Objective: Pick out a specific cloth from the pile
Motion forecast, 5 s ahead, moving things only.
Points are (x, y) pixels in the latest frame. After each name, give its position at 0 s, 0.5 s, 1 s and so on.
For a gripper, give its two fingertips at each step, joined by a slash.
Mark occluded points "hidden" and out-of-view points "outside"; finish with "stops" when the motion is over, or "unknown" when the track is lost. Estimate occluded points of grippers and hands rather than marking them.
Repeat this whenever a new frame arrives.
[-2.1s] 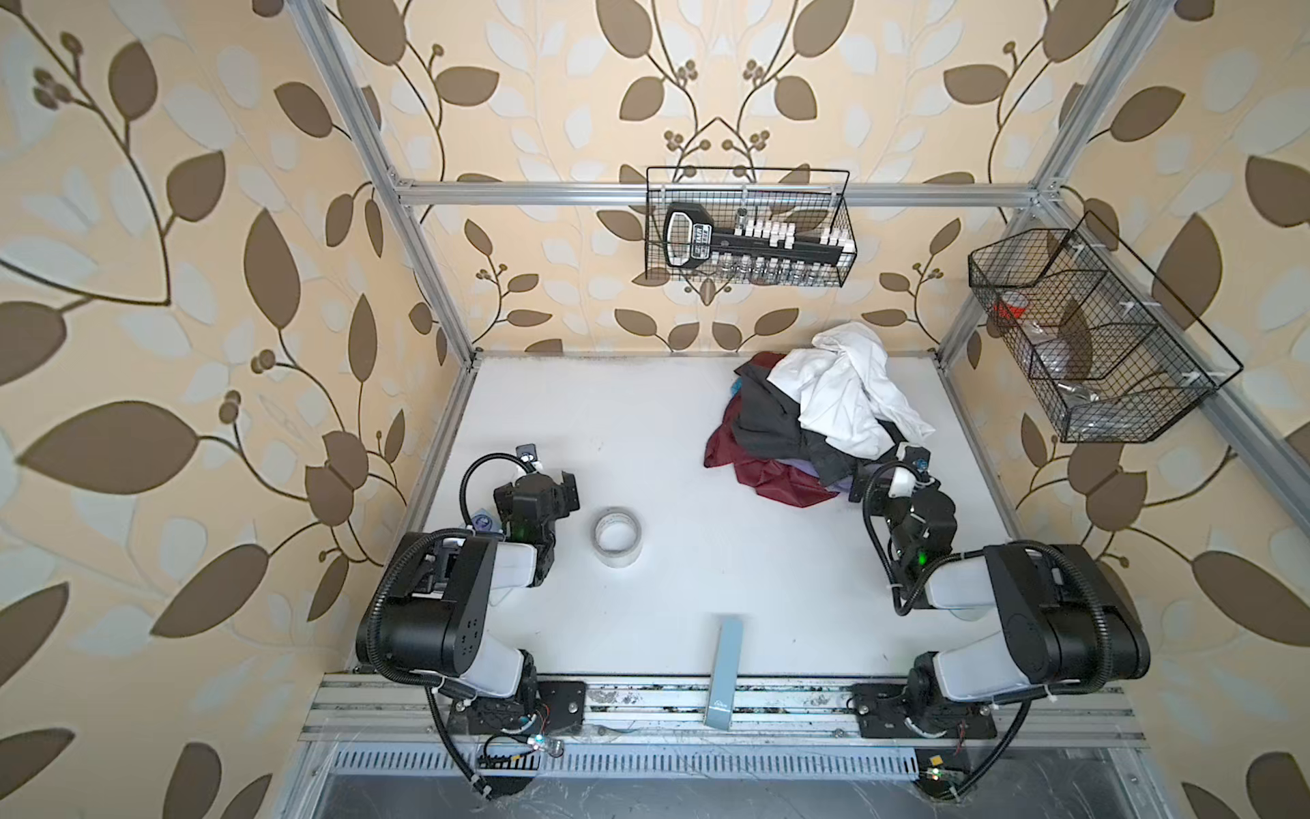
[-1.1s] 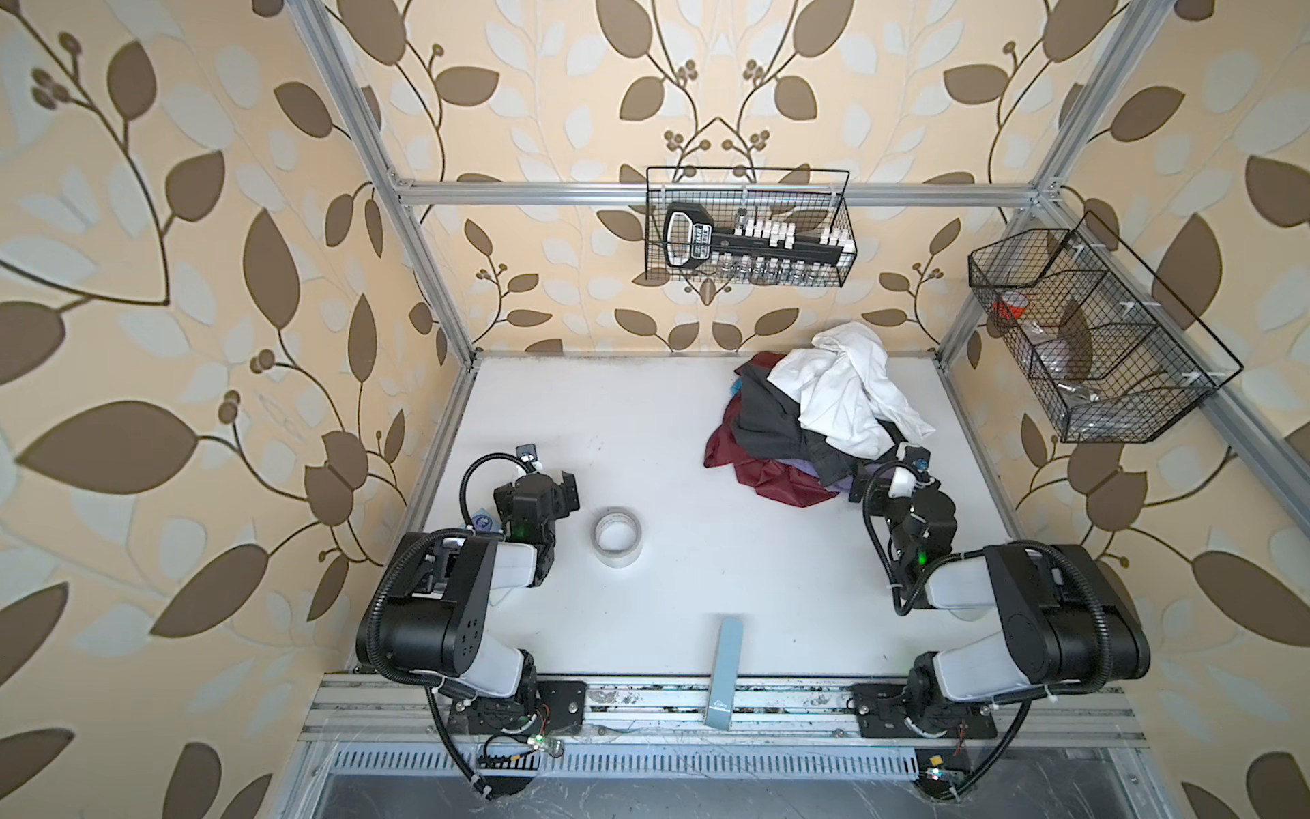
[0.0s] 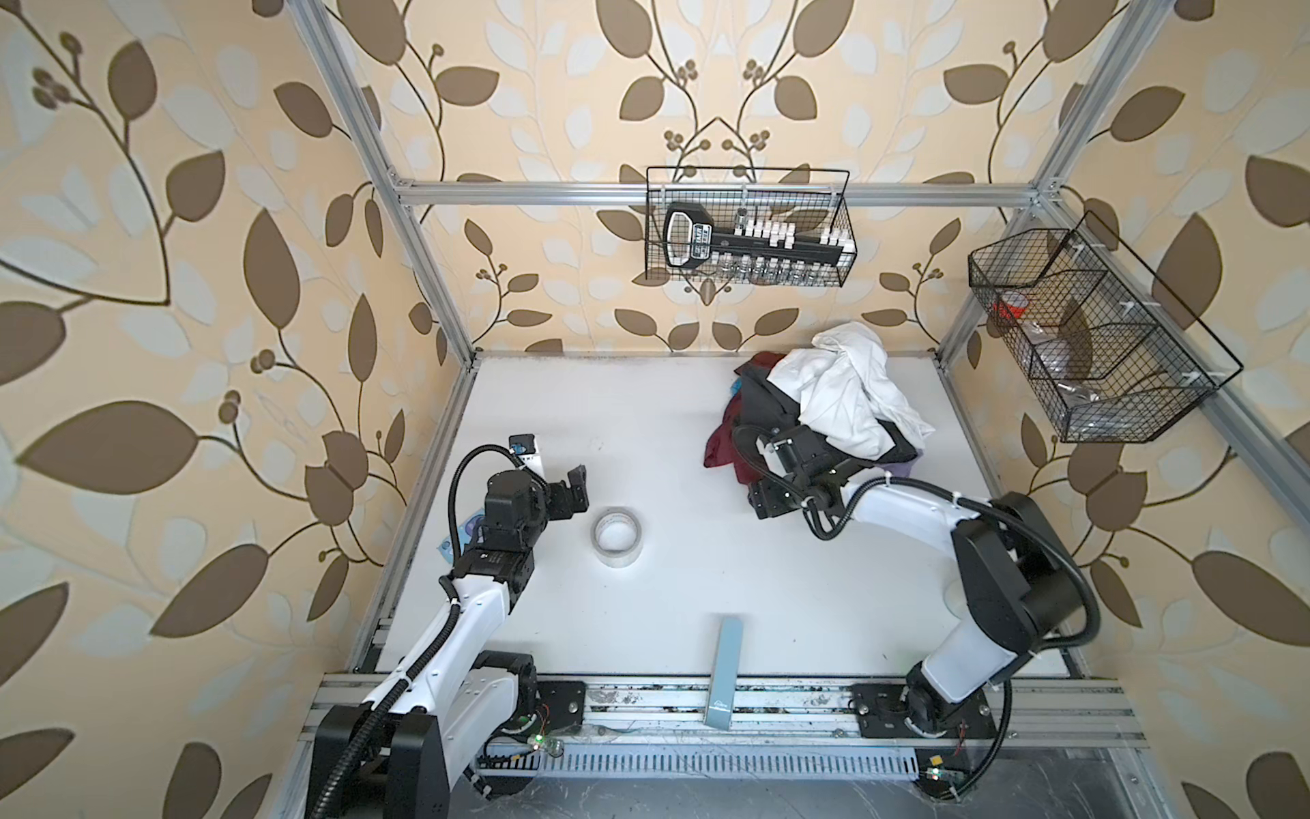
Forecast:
maroon shirt: (770, 436) (769, 435) (764, 431) (759, 425) (760, 419) (781, 414) (811, 403) (822, 332) (802, 352) (776, 424) (762, 461)
white cloth: (845, 389) (845, 389) (846, 388) (849, 386) (855, 383) (867, 382) (878, 389) (881, 389) (871, 398) (858, 408) (853, 402)
dark grey cloth: (802, 426) (802, 425) (802, 419) (802, 411) (805, 400) (812, 388) (818, 397) (812, 386) (795, 399) (781, 426) (778, 426)
lavender cloth: (845, 463) hidden hidden hidden (860, 461) (870, 463) (877, 461) (872, 438) (859, 455) (847, 494) (844, 497)
right gripper: (753, 508)/(768, 479) (748, 496)/(760, 469) (749, 479)/(756, 462) (750, 452)/(755, 442) (766, 420)/(773, 412) (819, 383)/(827, 376) (863, 308)/(871, 301) (887, 189)/(896, 180) (850, 200)/(860, 193) (790, 303)/(799, 296) (764, 427)/(780, 416)

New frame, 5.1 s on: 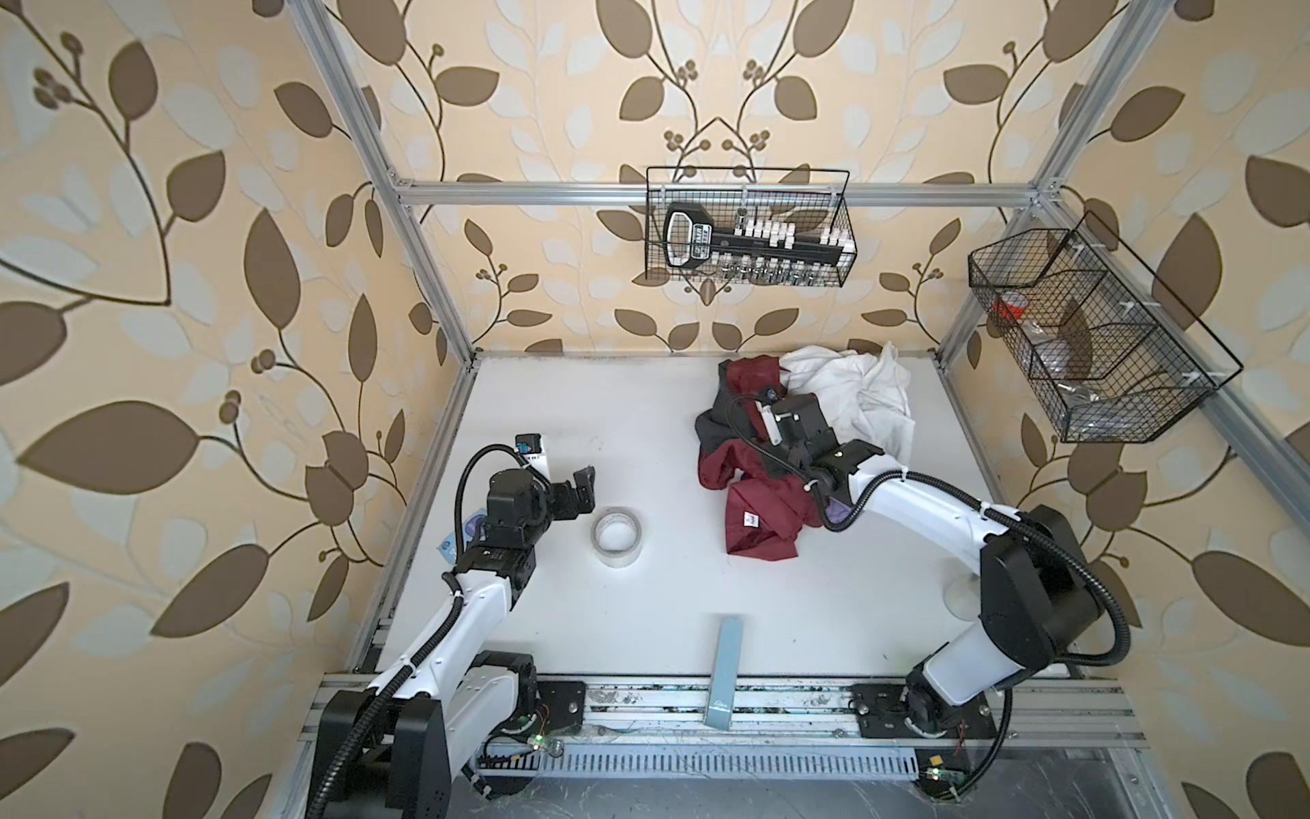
maroon shirt: (759, 469) (758, 468) (756, 467) (765, 461) (792, 426) (807, 426) (802, 443) (803, 448) (815, 394) (816, 289) (718, 265)
white cloth: (851, 401) (851, 401) (852, 401) (855, 401) (868, 401) hidden (884, 409) (888, 411) stops
dark grey cloth: (778, 426) (778, 426) (778, 426) (778, 423) (780, 405) (806, 398) (814, 407) (813, 414) (824, 422) (838, 427) (835, 425)
turquoise cloth: hidden hidden hidden hidden (766, 473) (745, 492) (737, 500) stops
lavender cloth: (843, 498) (843, 498) (843, 498) (844, 497) (851, 493) (873, 485) (877, 492) (874, 500) (867, 498) (856, 494) (851, 491)
right gripper: (759, 452)/(776, 440) (757, 466)/(780, 451) (742, 475)/(757, 460) (780, 449)/(788, 441) (815, 391)/(823, 385) (845, 375)/(854, 369) (838, 398)/(846, 391) (837, 403)/(845, 395) (875, 330)/(884, 322) (872, 194)/(884, 186) (738, 172)/(750, 163)

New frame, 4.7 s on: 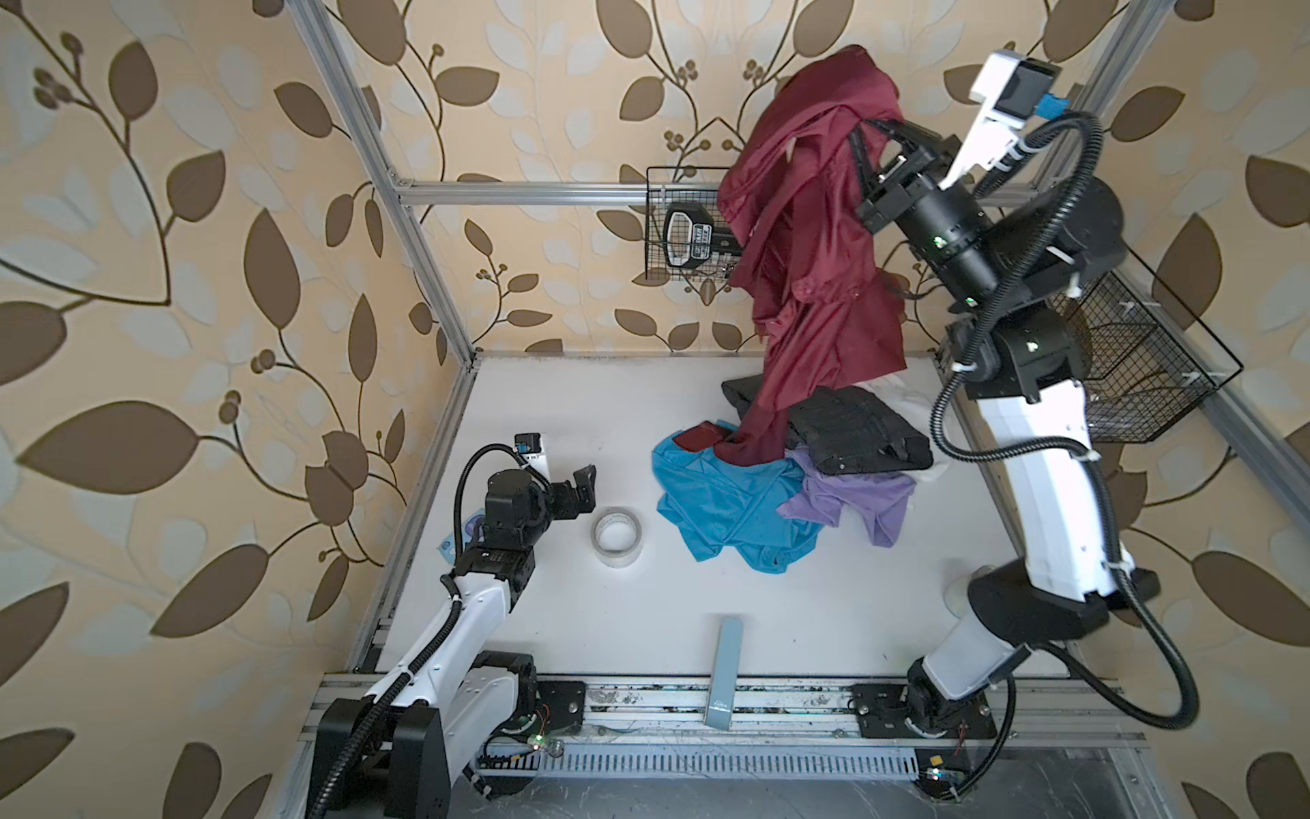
maroon shirt: (815, 242) (653, 281) (624, 418) (623, 432) (621, 446) (620, 450) (620, 450) (614, 444) (614, 433) (602, 436) (594, 452)
right gripper: (858, 131)/(870, 123) (659, 199)/(669, 190) (598, 336)/(604, 328) (630, 389)/(641, 374) (663, 443)/(678, 421) (700, 516)/(716, 487) (690, 528)/(700, 501) (690, 489)/(694, 481) (661, 389)/(666, 381) (587, 340)/(594, 332) (561, 422)/(571, 391)

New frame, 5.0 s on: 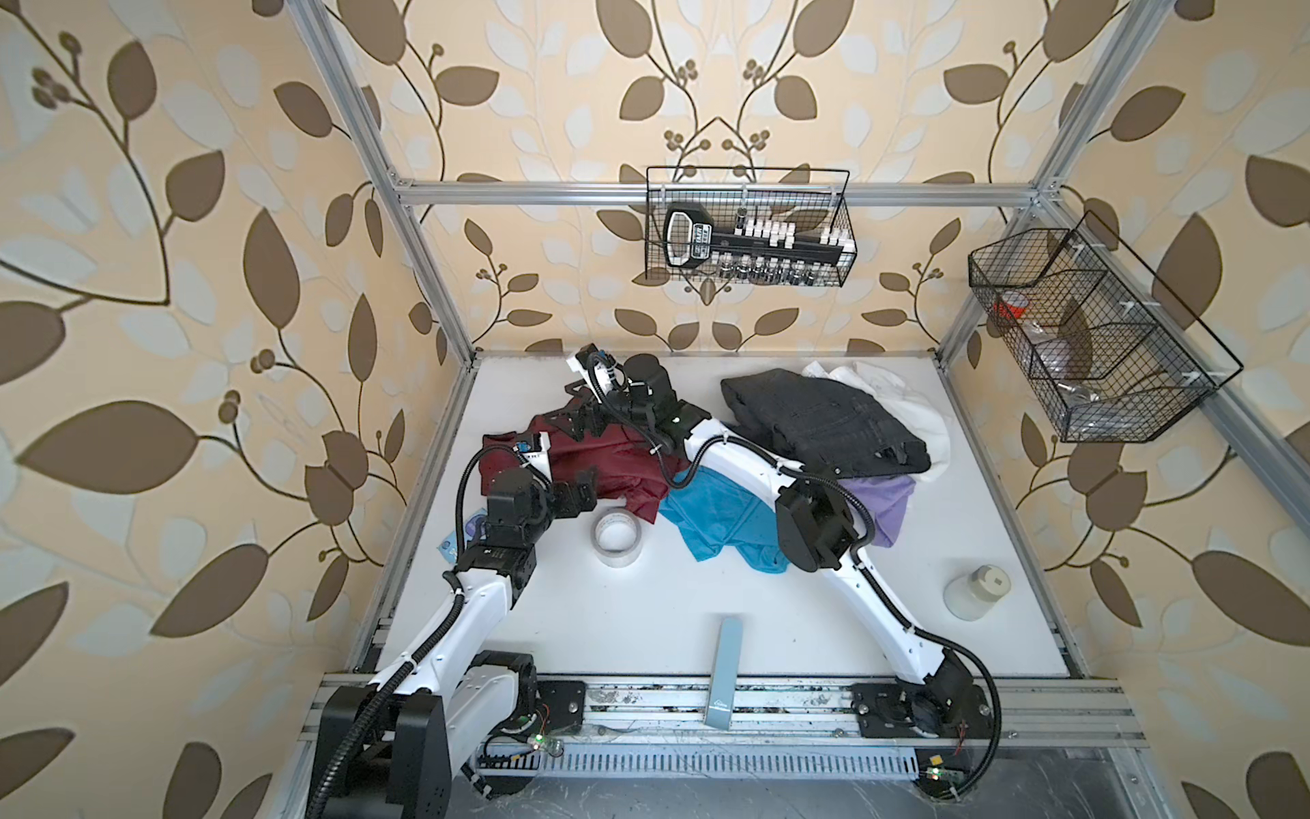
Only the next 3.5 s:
white cloth: (894, 416) (894, 416) (894, 416) (904, 412) (930, 407) (946, 403) stops
dark grey cloth: (829, 420) (829, 420) (829, 420) (835, 414) (860, 407) (874, 403) stops
turquoise cloth: (737, 506) (737, 506) (741, 504) (758, 491) (775, 475) (786, 465) stops
lavender cloth: (851, 493) (851, 493) (851, 493) (857, 490) (876, 478) (886, 470) stops
left gripper: (538, 475)/(596, 471) (557, 465)/(602, 463) (590, 474)/(608, 458) (595, 469)/(606, 449) (570, 449)/(597, 437) (536, 455)/(585, 447) (520, 481)/(584, 471) (518, 484)/(583, 474)
right gripper: (561, 422)/(571, 391) (655, 412)/(669, 385) (702, 474)/(707, 455) (741, 476)/(746, 462) (755, 455)/(763, 436) (798, 443)/(833, 430) (840, 459)/(902, 457) (849, 470)/(914, 470)

